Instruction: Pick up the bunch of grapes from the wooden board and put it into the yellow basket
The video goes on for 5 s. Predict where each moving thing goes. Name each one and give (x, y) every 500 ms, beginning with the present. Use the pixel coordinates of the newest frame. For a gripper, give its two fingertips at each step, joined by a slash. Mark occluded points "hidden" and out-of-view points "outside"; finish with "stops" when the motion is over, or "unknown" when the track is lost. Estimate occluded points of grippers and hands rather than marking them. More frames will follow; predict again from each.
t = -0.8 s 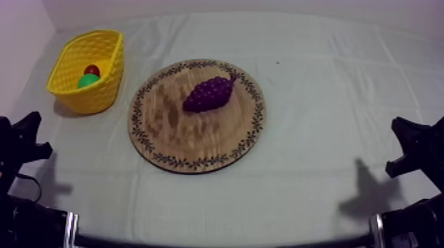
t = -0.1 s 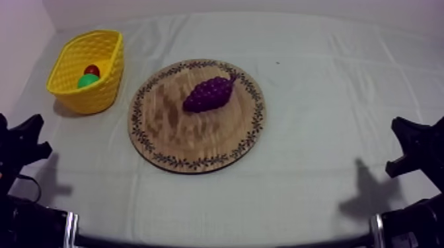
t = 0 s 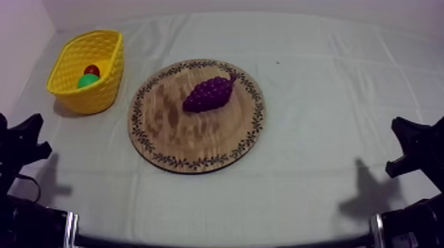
robot's left gripper: (43, 120)/(43, 120) (31, 96)/(31, 96) (32, 38)/(32, 38) outside (138, 2)/(138, 2) (162, 16)/(174, 27) (159, 19)/(190, 56) (169, 40)/(193, 77) (184, 60)/(205, 96) (195, 78)/(217, 110) (201, 80)/(224, 108)

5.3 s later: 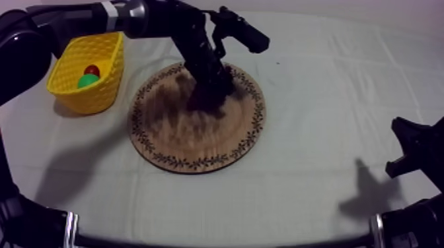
purple bunch of grapes: (211, 93) (191, 82) (139, 61) (79, 36) (77, 47) (78, 56) (86, 64) (95, 77) (93, 79) stops
green toy fruit: (89, 85) (89, 85) (89, 85) (89, 85) (89, 85) (89, 85) (87, 84) (84, 81) (84, 76) stops
small red toy fruit: (92, 72) (92, 72) (92, 72) (92, 72) (92, 72) (92, 72) (92, 70) (93, 66) (97, 64) (100, 62) (100, 62)
robot's left gripper: (206, 79)/(224, 96) (193, 73)/(211, 90) (132, 53)/(151, 68) (73, 29)/(95, 37) (69, 40)/(90, 45) (74, 51)/(95, 57) (72, 49)/(98, 57) (68, 38)/(102, 46) (64, 24)/(78, 27) (40, 34)/(41, 34) (29, 80)/(29, 80)

